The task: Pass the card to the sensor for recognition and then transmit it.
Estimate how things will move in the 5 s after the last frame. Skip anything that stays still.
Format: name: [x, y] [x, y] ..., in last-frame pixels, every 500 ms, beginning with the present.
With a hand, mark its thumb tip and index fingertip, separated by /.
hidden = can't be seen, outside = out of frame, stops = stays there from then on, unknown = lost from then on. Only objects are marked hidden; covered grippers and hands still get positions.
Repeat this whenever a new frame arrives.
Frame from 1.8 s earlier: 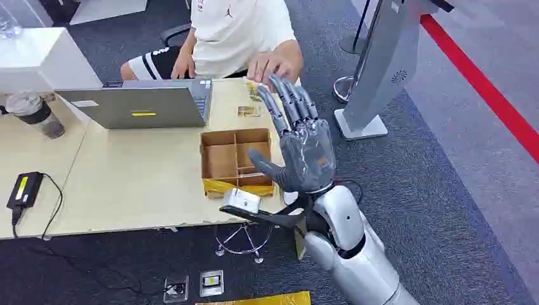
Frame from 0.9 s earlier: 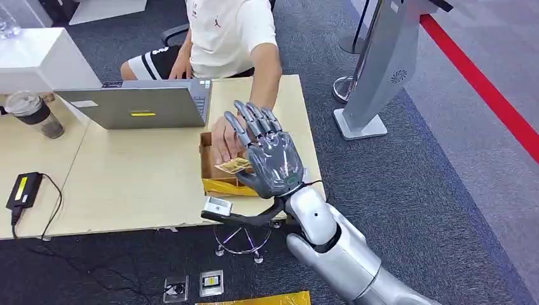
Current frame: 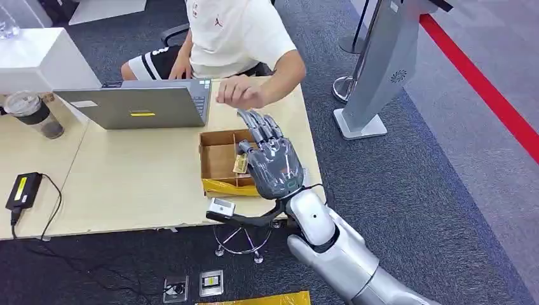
yellow printed card: [242, 163] [277, 166] [282, 177] [287, 187] [288, 191] [297, 184] [302, 184] [302, 187] [305, 183] [323, 145] hidden
grey five-fingered robot hand: [240, 151]/[243, 144] [274, 157]/[280, 147] [279, 169]/[284, 161] [285, 181]/[289, 174] [285, 185]/[290, 176] [293, 179]/[299, 171] [297, 180]/[303, 172] [299, 183]/[305, 175] [304, 177]/[311, 169] [320, 136]/[335, 131] [285, 125]/[291, 117]
human hand on the right: [227, 100]/[218, 101] [265, 101]/[269, 110] [268, 114]/[272, 120] [270, 126]/[275, 131] [278, 140]/[287, 147] [286, 148]/[295, 155] [290, 148]/[297, 153] [289, 147]/[296, 152] [284, 138]/[290, 144] [270, 94]/[271, 108] [252, 95]/[247, 109]
human hand on the left: [189, 76]/[179, 79] [191, 75]/[182, 79] [185, 76]/[176, 79] [179, 77]/[171, 79] stops

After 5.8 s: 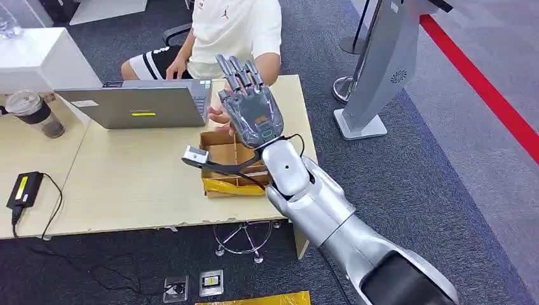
yellow printed card: hidden hidden [217, 52] [202, 49] hidden hidden hidden hidden hidden hidden hidden
grey five-fingered robot hand: [229, 108]/[221, 94] [238, 117]/[235, 106] [250, 129]/[234, 87] [286, 131]/[303, 81] [350, 132]/[396, 96] [389, 136]/[453, 118] [365, 143]/[435, 113] [284, 166]/[327, 120] [208, 195]/[209, 133] [217, 193]/[213, 135] [227, 190]/[218, 137]
human hand on the right: [222, 98]/[209, 110] [238, 104]/[232, 119] [226, 52]/[211, 62] [196, 55]/[194, 63] [195, 62]/[195, 71] [203, 61]/[201, 72] [206, 61]/[202, 72] stops
human hand on the left: [179, 77]/[171, 79] [180, 77]/[172, 79] [179, 77]/[171, 79] [178, 77]/[170, 79] [173, 77]/[165, 79] [169, 78]/[162, 78] stops

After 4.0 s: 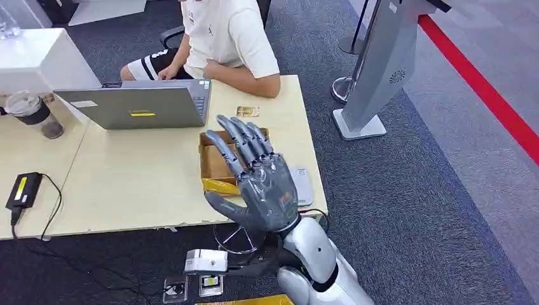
grey five-fingered robot hand: [208, 195]/[209, 133] [217, 193]/[213, 135] [227, 190]/[218, 137] [236, 189]/[225, 141] [246, 193]/[236, 147] [253, 195]/[244, 152] [249, 191]/[240, 155] [243, 191]/[237, 161] [241, 189]/[237, 167] [239, 190]/[235, 164] [239, 194]/[231, 156]

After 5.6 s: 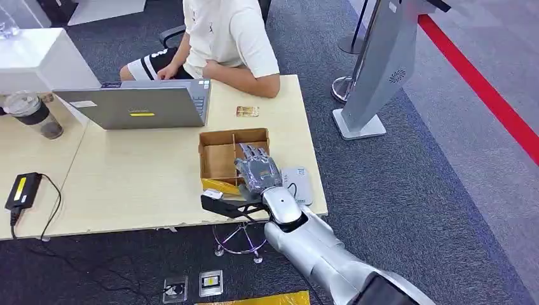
thin white-edged card: [253, 174] [253, 173] [253, 171] [245, 159] [234, 143] [241, 123] [248, 103] [246, 99] [242, 117] [250, 172] [253, 174]
grey five-fingered robot hand: [241, 186]/[236, 162] [248, 181]/[245, 162] [256, 176]/[254, 162] [248, 163]/[247, 150] [237, 147]/[238, 135] [247, 127]/[248, 114] [257, 107]/[257, 93] [265, 105]/[271, 74] [285, 118]/[300, 71] [360, 138]/[376, 127] [394, 179]/[404, 174]
human hand on the right: [208, 61]/[203, 72] [208, 61]/[203, 72] [208, 61]/[203, 72] [202, 56]/[194, 65] [195, 50]/[184, 56] [219, 67]/[206, 72] [242, 83]/[228, 87] [253, 92]/[243, 96] [253, 107]/[248, 112] [247, 167]/[240, 173] [252, 171]/[246, 185]
human hand on the left: [168, 78]/[159, 78] [168, 78]/[159, 78] [168, 78]/[159, 78] [175, 73]/[170, 77] [184, 67]/[184, 76] [187, 64]/[188, 72] [189, 62]/[191, 67] [191, 63]/[193, 68] [192, 66]/[192, 72] stops

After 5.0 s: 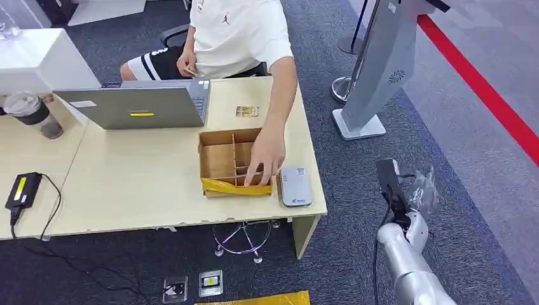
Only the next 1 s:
human hand on the right: [252, 171]/[246, 185] [214, 93]/[208, 102] [192, 46]/[185, 52]
human hand on the left: [193, 68]/[193, 74] [191, 57]/[191, 64] [190, 50]/[190, 57]

